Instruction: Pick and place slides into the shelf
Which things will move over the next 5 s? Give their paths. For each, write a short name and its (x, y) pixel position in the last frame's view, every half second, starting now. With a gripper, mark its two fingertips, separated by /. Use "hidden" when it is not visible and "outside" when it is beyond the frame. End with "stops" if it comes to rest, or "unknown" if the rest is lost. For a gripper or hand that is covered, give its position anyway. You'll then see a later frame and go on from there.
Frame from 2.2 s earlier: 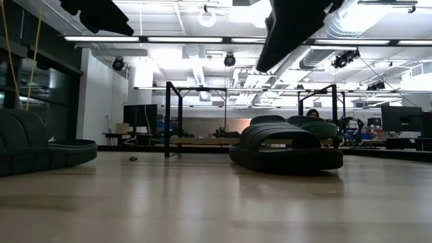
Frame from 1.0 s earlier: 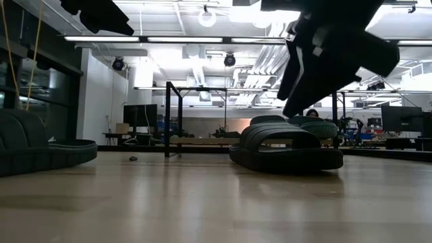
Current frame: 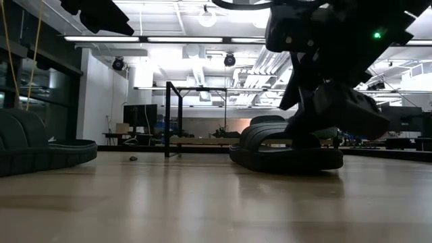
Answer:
black slide sandal: (286, 149) (286, 149) (286, 149) (286, 149) (286, 150) (286, 151) (281, 139) (270, 127) (249, 118) (228, 109) (214, 108)
robot's right gripper: (286, 136)/(282, 111) (289, 135)/(286, 110) (288, 133)/(285, 108) (289, 145)/(285, 118) (283, 156)/(281, 128) (281, 146)/(281, 136) (283, 137)/(283, 136) (270, 100)/(270, 100) (253, 76)/(253, 76) (237, 83)/(237, 83) (210, 95)/(210, 95)

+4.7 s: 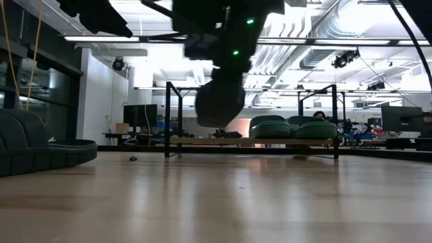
black slide sandal: (219, 105) (211, 110) (203, 116) (197, 121) (192, 126) stops
robot's left gripper: (132, 31)/(127, 23) (131, 31)/(126, 23) (131, 32)/(126, 23) (133, 28)/(129, 20) (134, 28)/(130, 19) (133, 28)/(129, 19) (131, 31)/(127, 23) (131, 31)/(126, 24) (117, 42)/(107, 34) (108, 39)/(93, 27) (79, 44)/(50, 26)
robot's right gripper: (223, 90)/(223, 90) (209, 97)/(209, 97) (202, 100)/(202, 100) (199, 112)/(199, 112) (191, 120)/(193, 116) (191, 123)/(195, 114) (188, 119)/(193, 109) (190, 99)/(196, 91) (186, 96)/(192, 91) (173, 90)/(179, 88) (163, 82)/(172, 83)

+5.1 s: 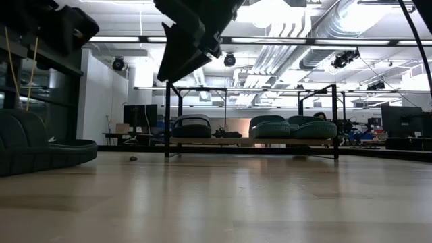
robot's left gripper: (67, 47)/(32, 28) outside outside outside outside outside outside outside outside outside (2, 97)/outside
robot's right gripper: (160, 80)/(170, 81) (153, 73)/(162, 77) (150, 71)/(160, 76) (146, 67)/(156, 73) (139, 58)/(150, 67) (136, 53)/(148, 63) stops

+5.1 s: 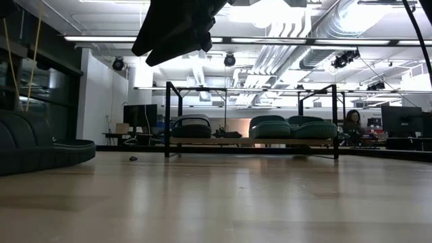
black slide sandal: (34, 146) (35, 149) (37, 149) (35, 141) (33, 130) (56, 105) (87, 69) (123, 34) (156, 33) (186, 53) (216, 74)
robot's left gripper: (1, 98)/outside (14, 116)/outside (23, 116)/outside (7, 125)/(6, 126) (22, 94)/(21, 95) (69, 85)/(69, 85) (97, 42)/(97, 42) (126, 4)/(126, 4) (166, 10)/(166, 10) (205, 22)/(205, 22) (223, 57)/(223, 57)
robot's right gripper: (136, 52)/(147, 62) (136, 52)/(147, 62) (136, 52)/(148, 62) (136, 52)/(148, 63) (173, 34)/(184, 42) (207, 42)/(215, 42) (224, 27)/(231, 25) (234, 23)/(240, 22) (249, 25)/(253, 24) (280, 27)/(285, 27) (284, 33)/(288, 34)

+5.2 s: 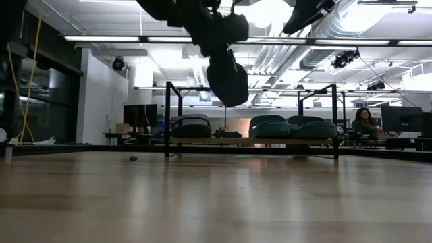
black slide sandal: (227, 82) (228, 94) (228, 105) (229, 117) (229, 119) (232, 120) (233, 123) (233, 125) stops
robot's left gripper: (229, 63)/(229, 63) (229, 78)/(229, 79) (231, 92)/(231, 93) (232, 97)/(232, 97) (234, 101)/(234, 102) (239, 102)/(240, 106) (236, 101)/(237, 112) (232, 102)/(235, 118) (233, 103)/(235, 119) (238, 96)/(240, 113) (227, 55)/(230, 62)
robot's right gripper: (283, 33)/(288, 34) (283, 27)/(287, 28) (281, 26)/(286, 27) (279, 30)/(283, 30) (278, 30)/(283, 30) (277, 29)/(282, 30) (277, 29)/(282, 31) (277, 29)/(282, 31) (276, 31)/(281, 33) (276, 31)/(280, 33) (270, 14)/(272, 17)

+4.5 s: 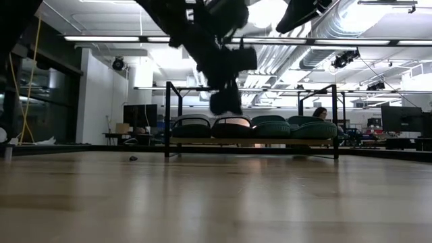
robot's left gripper: (238, 96)/(240, 113) (227, 55)/(230, 62) (205, 36)/(199, 31) (184, 25)/(178, 17) (163, 23)/(159, 12) (148, 52)/(143, 42) (137, 70)/(132, 62) (124, 77)/(117, 71) (117, 78)/(103, 73) (116, 79)/(99, 74) (116, 79)/(99, 74)
robot's right gripper: (276, 31)/(280, 33) (270, 14)/(272, 17) (273, 13)/(275, 9) outside outside outside/(349, 10) outside/(349, 12) (360, 13)/(345, 27) (363, 46)/(346, 56) stops

